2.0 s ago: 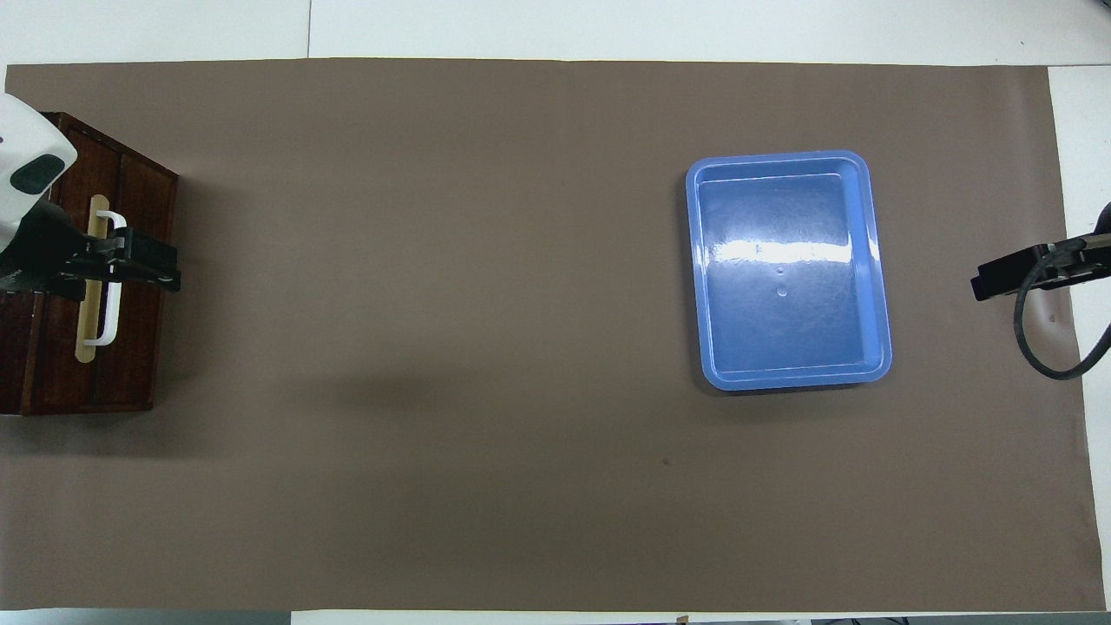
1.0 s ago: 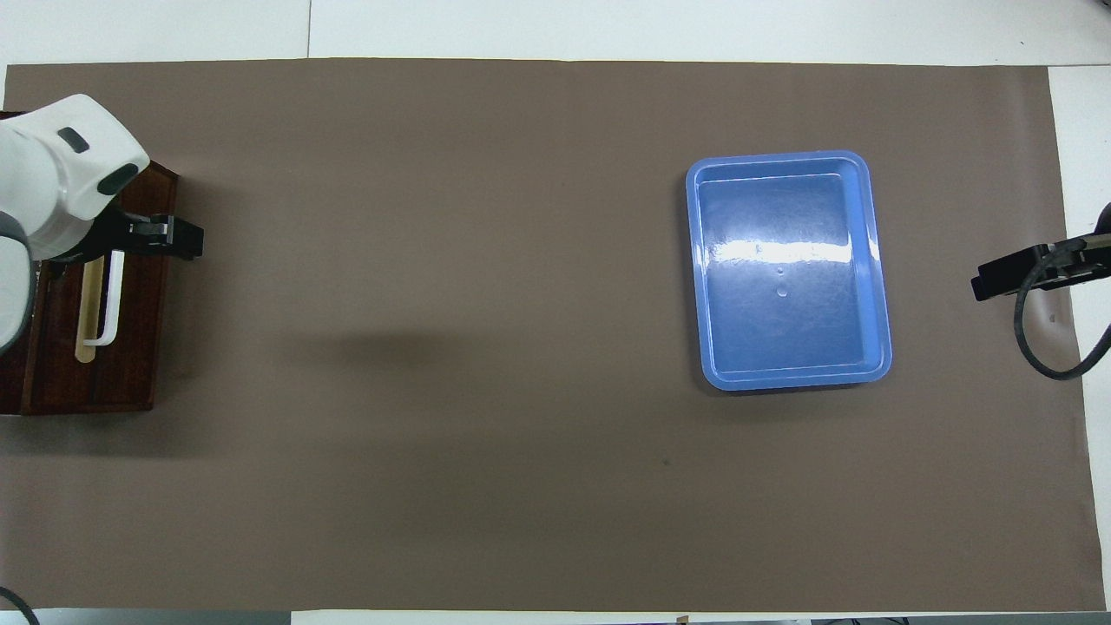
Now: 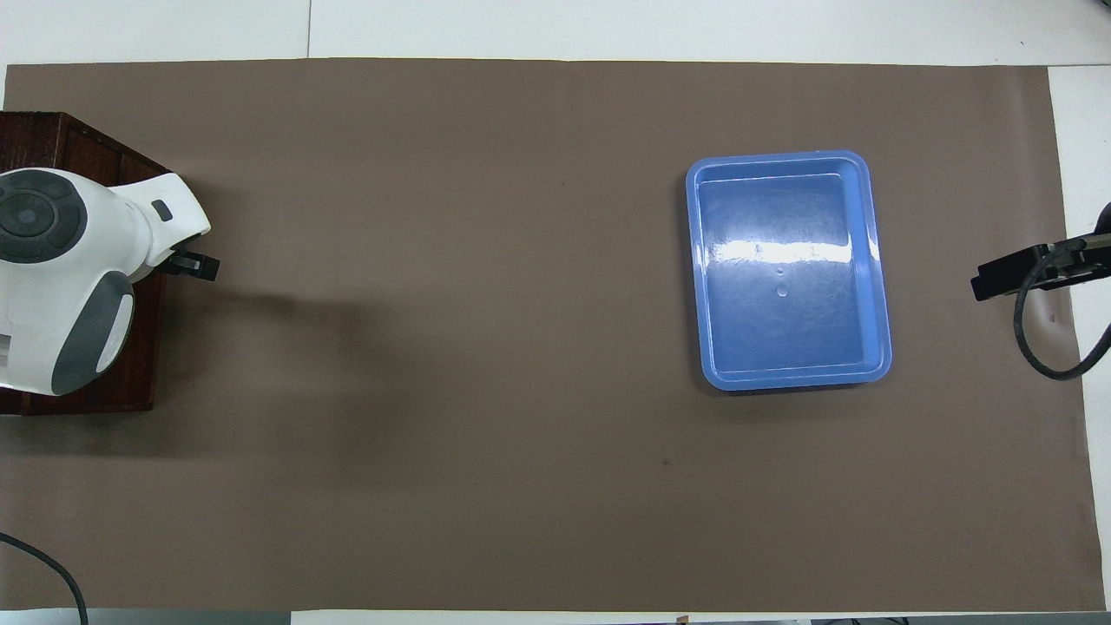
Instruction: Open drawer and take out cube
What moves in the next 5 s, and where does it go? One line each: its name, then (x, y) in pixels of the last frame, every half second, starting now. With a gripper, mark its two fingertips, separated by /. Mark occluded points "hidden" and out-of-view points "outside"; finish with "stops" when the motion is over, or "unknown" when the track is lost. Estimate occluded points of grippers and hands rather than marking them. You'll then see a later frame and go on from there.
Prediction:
wooden drawer with white handle: (83, 274) (83, 274) (83, 274) (83, 274) (107, 272) (121, 271) stops
robot's left gripper: (194, 264)/(117, 245) (189, 264)/(113, 245) (175, 259)/(98, 236) (181, 262)/(105, 239) (252, 255)/(180, 237) (285, 257)/(214, 240) (280, 245)/(205, 234) (183, 203)/(101, 216) (141, 225)/(65, 251) (143, 241)/(71, 274) (136, 248)/(76, 275)

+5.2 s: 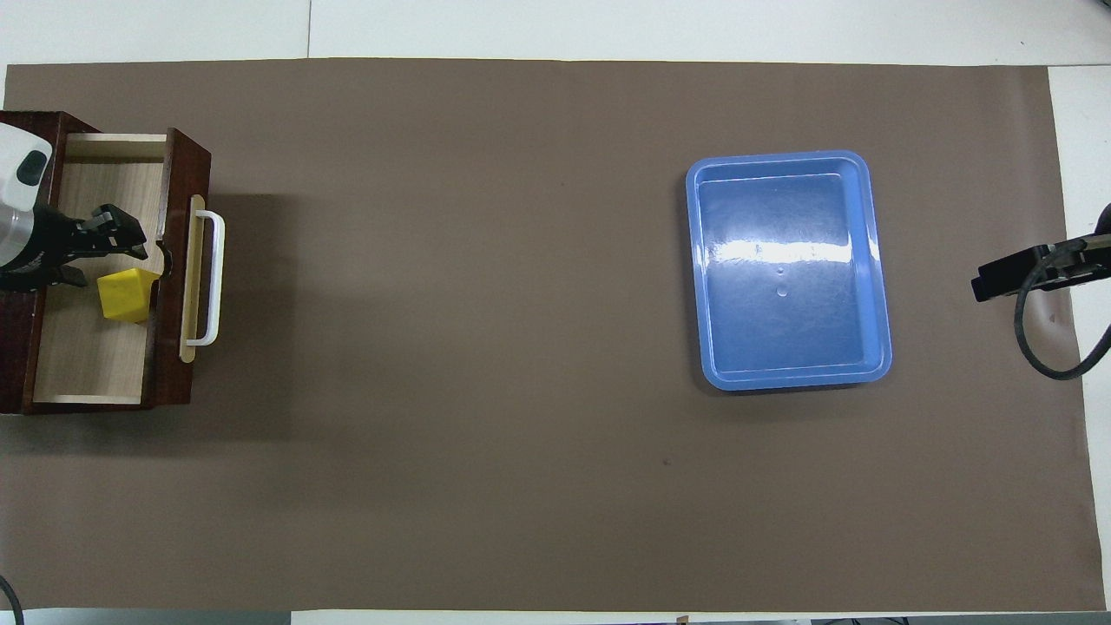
yellow cube: (125, 295) (125, 295) (125, 295) (132, 299) (132, 299) (132, 299) (132, 299) (132, 299) (129, 293) (114, 267) (179, 241)
robot's left gripper: (137, 249)/(80, 275) (131, 251)/(74, 276) (137, 254)/(89, 273) (119, 269)/(119, 269) (137, 260)/(98, 277) (145, 250)/(89, 303) (133, 249)/(100, 315) (133, 265)/(106, 334) (136, 271)/(118, 332) (104, 242)/(95, 285) (127, 205)/(121, 254)

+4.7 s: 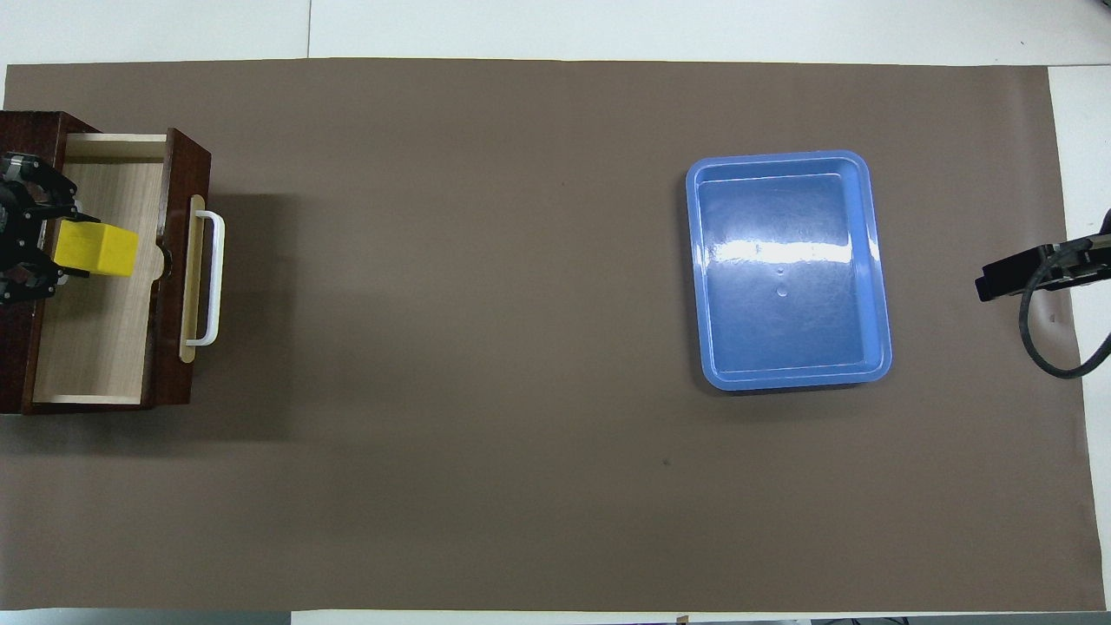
yellow cube: (97, 248) (232, 237) (383, 273) (482, 300) (486, 303) (490, 305) stops
robot's left gripper: (86, 222)/(77, 268) (214, 209)/(212, 258) (411, 264)/(414, 311) (457, 279)/(464, 325) (464, 283)/(471, 328) (467, 285)/(475, 329) stops
robot's right gripper: (1079, 273)/(986, 288) (1074, 274)/(982, 288) (1032, 302)/(943, 286) (905, 350)/(835, 294) (746, 346)/(702, 277) (651, 344)/(619, 273) (569, 337)/(543, 266) (530, 335)/(508, 263) (523, 325)/(508, 252) (501, 343)/(484, 270) (504, 340)/(487, 267)

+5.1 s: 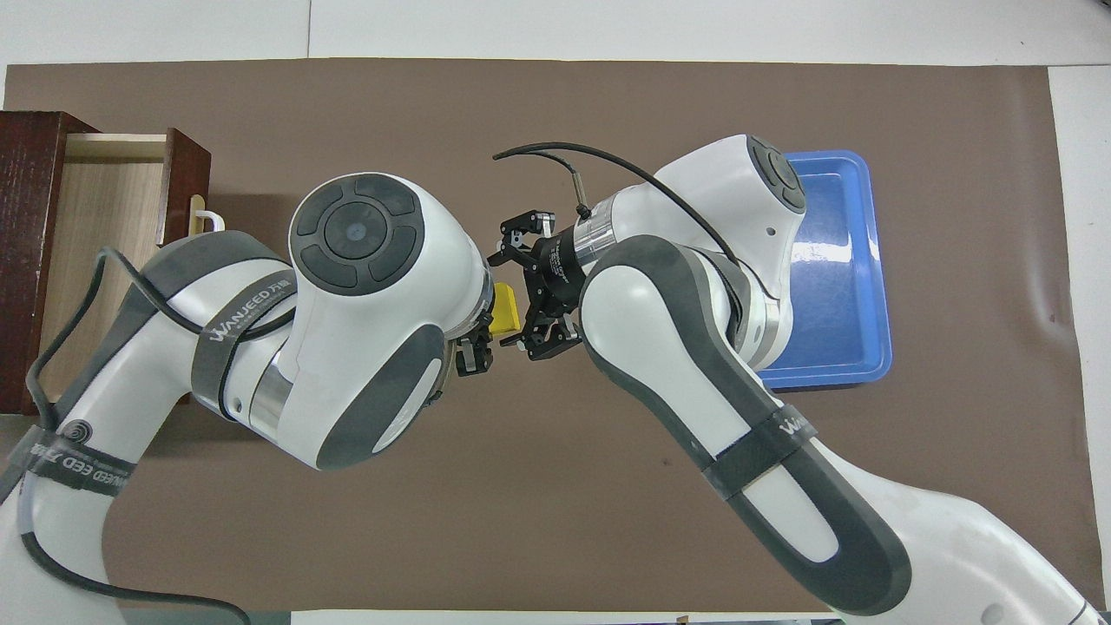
wooden drawer with white handle: (123, 271) (123, 271) (123, 271) (123, 271) (123, 271) (121, 271) (101, 272) (83, 274) stops
yellow cube: (495, 307) (491, 302) (491, 302) (493, 300) (531, 273) (625, 247) (742, 266) (765, 298) (757, 312) stops
robot's left gripper: (474, 289)/(481, 333) (471, 285)/(479, 329) (470, 284)/(478, 328) (467, 276)/(477, 335) (405, 248)/(416, 322) (258, 217)/(257, 288) (145, 211)/(139, 282) (87, 219)/(73, 289) (120, 230)/(71, 296) (164, 269)/(76, 308) (194, 290)/(105, 308)
robot's right gripper: (505, 339)/(489, 266) (496, 330)/(486, 284) (495, 329)/(485, 287) (495, 327)/(486, 285) (502, 320)/(493, 277) (634, 268)/(625, 226) (747, 285)/(734, 248) (765, 316)/(754, 282) (758, 331)/(747, 297) (756, 336)/(746, 302) (761, 342)/(743, 284)

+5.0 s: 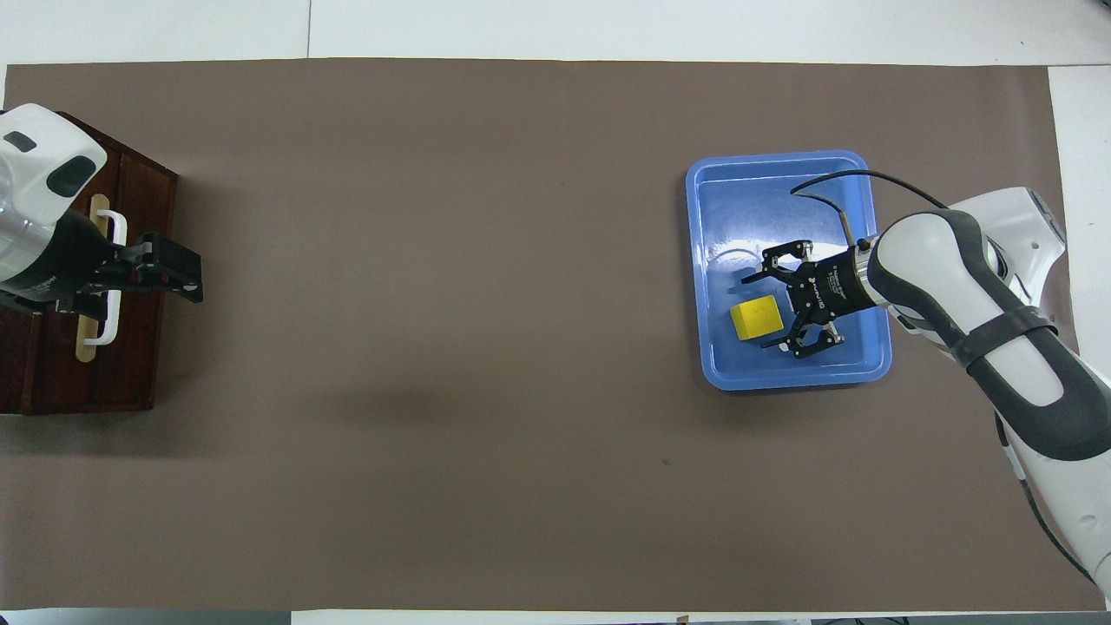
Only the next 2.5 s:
robot's left gripper: (193, 291)/(104, 308) (183, 299)/(90, 316) (179, 301)/(88, 298) (179, 289)/(88, 286) stops
robot's right gripper: (762, 341)/(743, 283) (785, 316)/(765, 249) (863, 306)/(826, 231) (963, 308)/(888, 264) (1070, 263)/(975, 271) (1068, 258)/(974, 271)

